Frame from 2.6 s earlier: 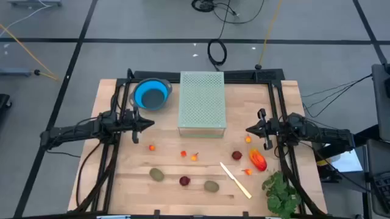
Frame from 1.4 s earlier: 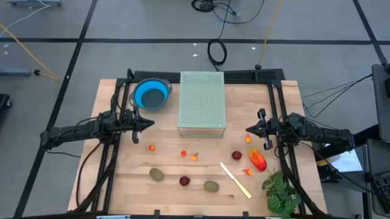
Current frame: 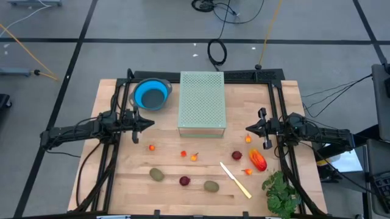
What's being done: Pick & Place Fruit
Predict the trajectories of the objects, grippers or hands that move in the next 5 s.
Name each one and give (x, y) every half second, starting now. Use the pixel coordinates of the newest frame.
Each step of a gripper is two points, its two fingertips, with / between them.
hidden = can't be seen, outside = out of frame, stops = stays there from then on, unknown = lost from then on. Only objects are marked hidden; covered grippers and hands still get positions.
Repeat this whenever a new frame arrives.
robot's left gripper: (155, 123)/(155, 123) (152, 114)/(152, 115) (146, 99)/(146, 99) (153, 92)/(154, 92) (157, 85)/(157, 85) (149, 84)/(150, 84) (140, 79)/(141, 79) (142, 80)/(143, 80) (139, 79)/(146, 80) (137, 79)/(146, 81) (137, 84)/(146, 86)

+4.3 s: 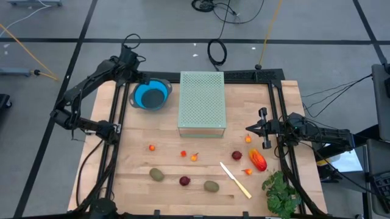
blue and gray colander: (151, 94) (151, 94) (151, 94) (151, 94) (152, 94) (154, 94) (155, 93) (153, 85) (153, 75) (152, 60) (152, 47)
robot's left gripper: (136, 78)/(145, 80) (138, 83)/(147, 85) (137, 85)/(146, 87) (138, 89)/(146, 91) (140, 90)/(143, 90) (141, 91)/(142, 91) (141, 90)/(141, 90) (138, 83)/(138, 83) (138, 75)/(139, 75) (136, 60)/(136, 60) (138, 49)/(138, 49)

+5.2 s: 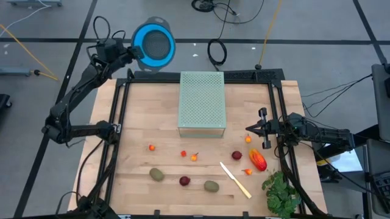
blue and gray colander: (154, 46) (156, 45) (160, 44) (163, 47) (165, 50) (167, 53) (176, 64) (183, 73) (188, 75) (191, 74) (195, 73)
robot's left gripper: (139, 47)/(139, 47) (139, 47)/(140, 47) (148, 43)/(148, 43) (153, 48)/(153, 48) (155, 53)/(155, 53) (157, 57)/(157, 57) (169, 71)/(169, 71) (176, 80)/(176, 80) (180, 84)/(180, 84) (181, 79)/(181, 79) (184, 77)/(184, 77)

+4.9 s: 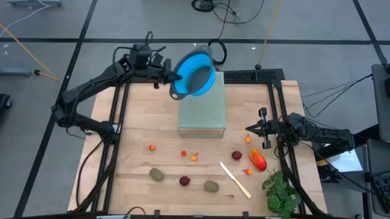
blue and gray colander: (193, 74) (200, 72) (203, 69) (203, 66) (203, 66) (205, 68) (208, 70) (207, 75) (207, 77) (203, 75) (204, 78)
robot's left gripper: (182, 77)/(182, 77) (190, 74)/(190, 74) (188, 72)/(188, 72) (187, 69)/(187, 69) (186, 70)/(186, 70) (182, 68)/(182, 68) (193, 72)/(193, 72) (191, 78)/(191, 78) (190, 79)/(190, 79) stops

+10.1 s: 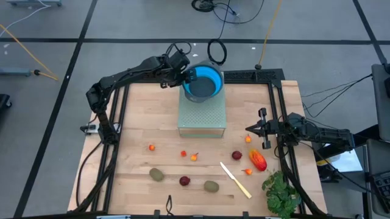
robot's left gripper: (182, 83)/(189, 81) (177, 79)/(185, 77) (174, 76)/(181, 74) (176, 88)/(183, 88) (181, 103)/(187, 106) (181, 101)/(186, 107) (185, 101)/(189, 108) (187, 110)/(190, 117) (175, 113)/(176, 120) (158, 114)/(158, 122) (147, 114)/(146, 122)
robot's right gripper: (246, 129)/(246, 129) (246, 129)/(246, 129) (246, 129)/(246, 129) (246, 129)/(246, 129) (246, 129)/(246, 129) (246, 129)/(246, 129) (246, 129)/(246, 129) (246, 129)/(246, 129) (246, 128)/(246, 128) (246, 120)/(246, 120) (247, 115)/(247, 115)

